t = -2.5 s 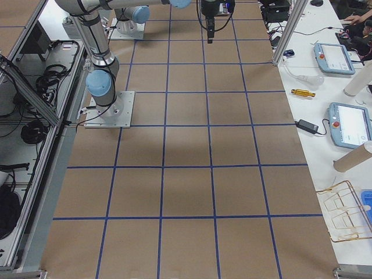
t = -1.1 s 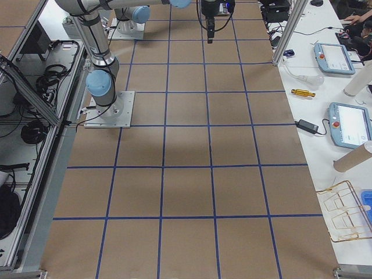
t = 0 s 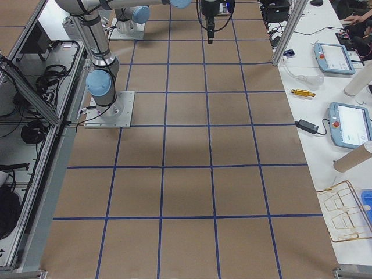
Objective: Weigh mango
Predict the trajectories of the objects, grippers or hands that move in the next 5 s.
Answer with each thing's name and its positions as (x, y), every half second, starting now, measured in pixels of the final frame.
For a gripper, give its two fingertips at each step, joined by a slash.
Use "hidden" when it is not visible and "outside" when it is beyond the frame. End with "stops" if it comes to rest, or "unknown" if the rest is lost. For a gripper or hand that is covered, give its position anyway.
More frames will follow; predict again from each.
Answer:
robot's left gripper: outside outside outside (217, 4)/(210, 5) (216, 7)/(209, 7) (219, 4)/(208, 5) outside outside outside outside outside

